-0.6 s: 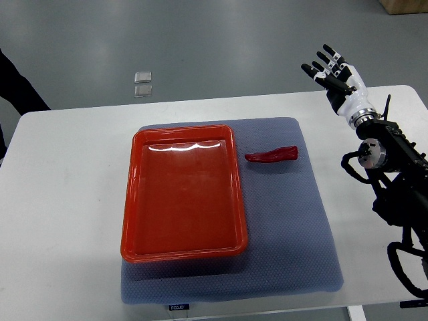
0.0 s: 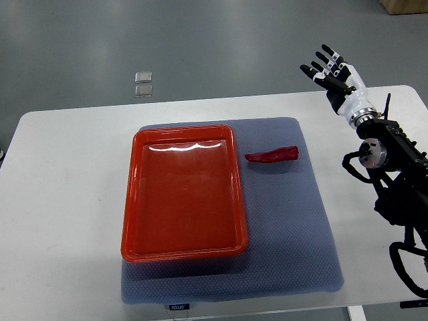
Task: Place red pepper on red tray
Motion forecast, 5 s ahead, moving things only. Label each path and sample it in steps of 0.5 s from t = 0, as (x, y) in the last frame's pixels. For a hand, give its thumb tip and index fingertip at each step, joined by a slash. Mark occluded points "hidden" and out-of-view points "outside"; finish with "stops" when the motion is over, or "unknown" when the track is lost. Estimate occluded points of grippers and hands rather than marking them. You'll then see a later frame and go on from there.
red pepper: (272, 155) (272, 155) (272, 155) (272, 155) (272, 155) (272, 155) (272, 155) (274, 151) (251, 152) (190, 169) (185, 185)
white and black robot hand: (302, 67)/(312, 64) (291, 76)/(303, 68) (281, 85)/(293, 73) (274, 101)/(281, 83) (281, 148)/(261, 118) (288, 167)/(261, 138) (289, 164)/(268, 144) (285, 161)/(268, 145) (261, 158)/(246, 145) (203, 170)/(185, 161) (201, 183)/(169, 167)

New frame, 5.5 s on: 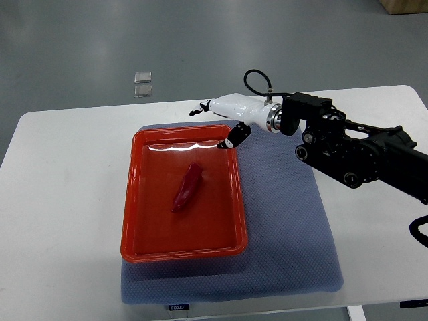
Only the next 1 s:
white and black robot hand: (218, 146)/(191, 114) (249, 113)/(264, 100) (270, 81)/(284, 74)

